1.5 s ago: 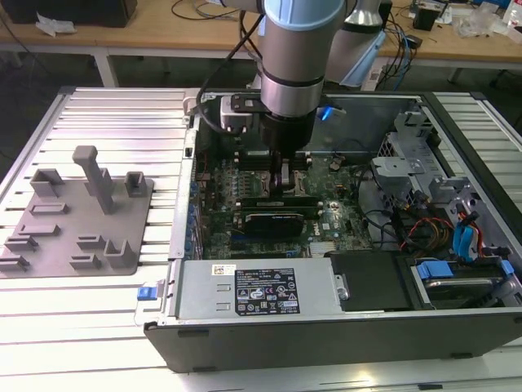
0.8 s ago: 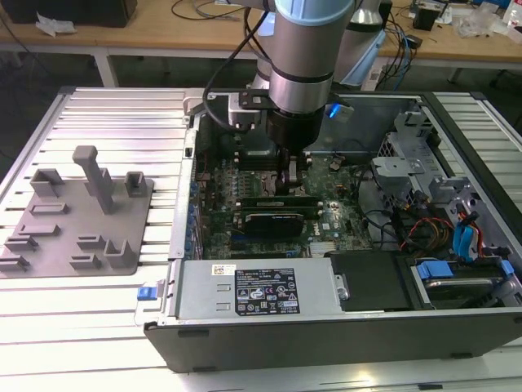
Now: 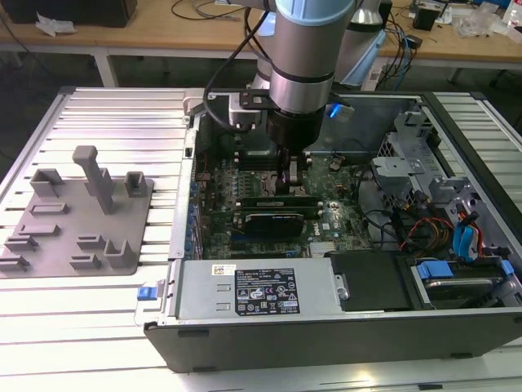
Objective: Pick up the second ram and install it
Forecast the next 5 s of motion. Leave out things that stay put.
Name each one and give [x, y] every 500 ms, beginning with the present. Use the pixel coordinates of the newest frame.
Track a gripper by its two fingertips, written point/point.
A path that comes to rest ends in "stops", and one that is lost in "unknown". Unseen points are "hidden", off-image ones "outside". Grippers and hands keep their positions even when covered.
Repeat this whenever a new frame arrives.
gripper: [279, 203]/[279, 203] [284, 203]/[284, 203] [284, 203]/[284, 203] [284, 203]/[284, 203] [284, 202]/[284, 202] [285, 202]/[285, 202] [293, 202]/[293, 202] [301, 202]/[301, 202] [310, 202]/[310, 202] stops

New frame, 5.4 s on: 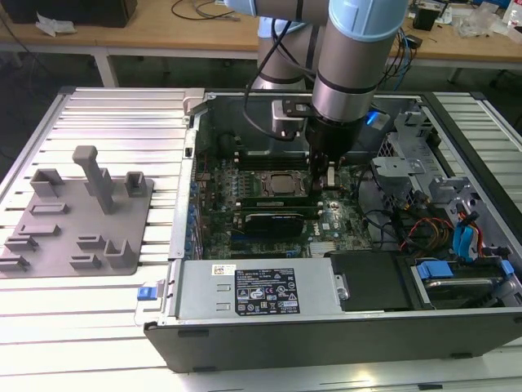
gripper: [311, 206]/[311, 206] [310, 207]/[310, 207] [310, 208]/[310, 208] [310, 208]/[310, 208] [311, 209]/[311, 209] [311, 209]/[311, 209] [311, 208]/[311, 208] [313, 201]/[313, 201] [313, 201]/[313, 201] [307, 201]/[307, 201] [291, 201]/[291, 201]

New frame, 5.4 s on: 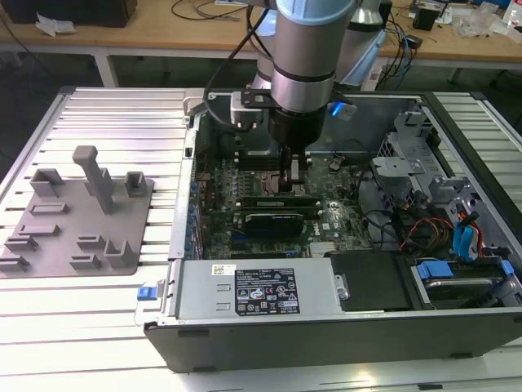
gripper: [281, 201]/[281, 201] [272, 201]/[272, 201] [266, 203]/[266, 203] [263, 205]/[263, 205] [262, 206]/[262, 206] [262, 208]/[262, 208] [262, 208]/[262, 208] [261, 209]/[261, 209] [261, 209]/[261, 209] [262, 201]/[262, 201] [270, 201]/[270, 201]

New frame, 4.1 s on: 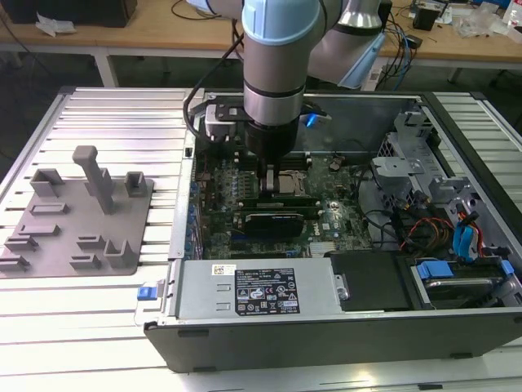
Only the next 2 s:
gripper: [261, 208]/[261, 208] [262, 201]/[262, 201] [276, 201]/[276, 201] [282, 200]/[282, 200] [282, 200]/[282, 200]

